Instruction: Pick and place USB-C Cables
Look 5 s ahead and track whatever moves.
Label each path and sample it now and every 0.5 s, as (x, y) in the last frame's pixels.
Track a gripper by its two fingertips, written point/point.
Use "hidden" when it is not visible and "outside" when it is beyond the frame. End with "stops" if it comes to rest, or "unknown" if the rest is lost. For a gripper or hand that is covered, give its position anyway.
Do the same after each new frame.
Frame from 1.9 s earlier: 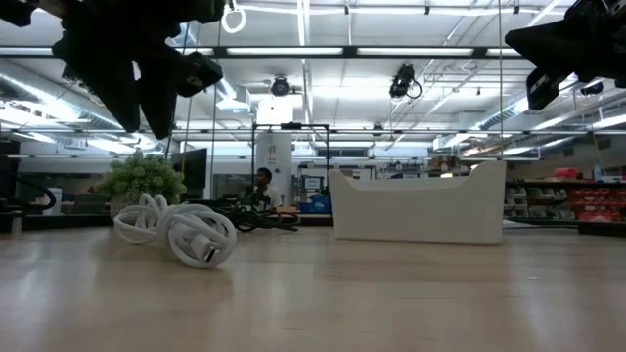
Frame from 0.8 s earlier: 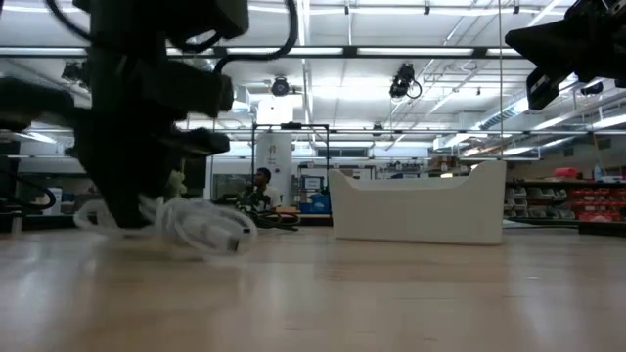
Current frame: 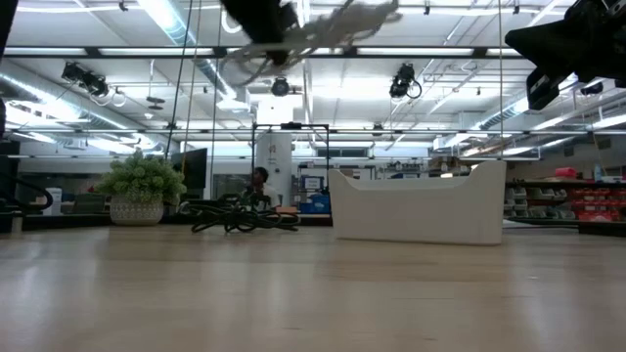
coiled white USB-C cable: (308, 40) hidden hidden hidden (409, 61) (417, 95) (419, 154) hidden hidden hidden hidden
robot's left gripper: (283, 70)/(281, 68) outside outside outside (397, 57)/(397, 56) (412, 124)/(413, 122) (404, 177)/(405, 176) (397, 187)/(401, 188) (375, 147)/(381, 143) (350, 68)/(354, 60) outside

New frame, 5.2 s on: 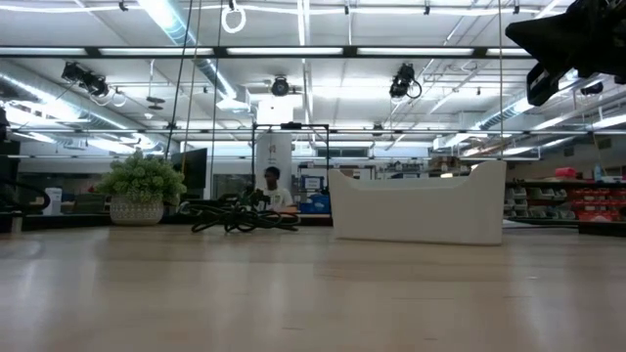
coiled black USB-C cable: (243, 218) (243, 218) (243, 218) (243, 218) (243, 218) (243, 218) (243, 218) (243, 218) (240, 218) (262, 188) (364, 103)
robot's left gripper: outside outside outside (271, 41)/(279, 38) (292, 88)/(300, 84) (273, 144)/(283, 142) (259, 186)/(270, 183) (243, 217)/(248, 220) (235, 226)/(235, 229) (250, 201)/(249, 202) (361, 117)/(361, 115)

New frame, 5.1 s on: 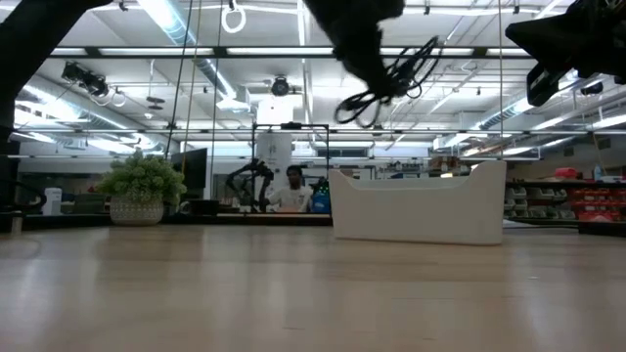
coiled black USB-C cable: (388, 84) (390, 122) (392, 160) (393, 183) (393, 183) (391, 189) stops
white plastic bin: (418, 206) (411, 206) (403, 206) (399, 206) stops
robot's left gripper: (387, 98)/(388, 96) (432, 95)/(434, 93) (394, 186)/(392, 190) (391, 165)/(387, 168) (437, 143)/(444, 141) (421, 175)/(425, 175) (436, 111)/(441, 107) (394, 15)/(398, 7) outside outside outside

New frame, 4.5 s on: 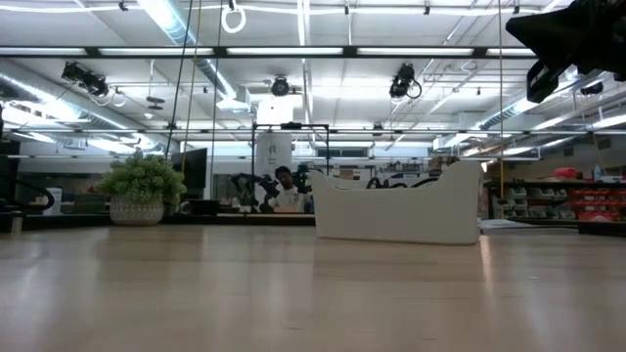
robot's left gripper: outside outside outside (175, 2)/outside (169, 35)/(165, 18) (169, 37)/(169, 36) (172, 88)/(172, 88) (166, 114)/(166, 114) (167, 117)/(167, 116) (170, 105)/(170, 105) (170, 103)/(170, 102)

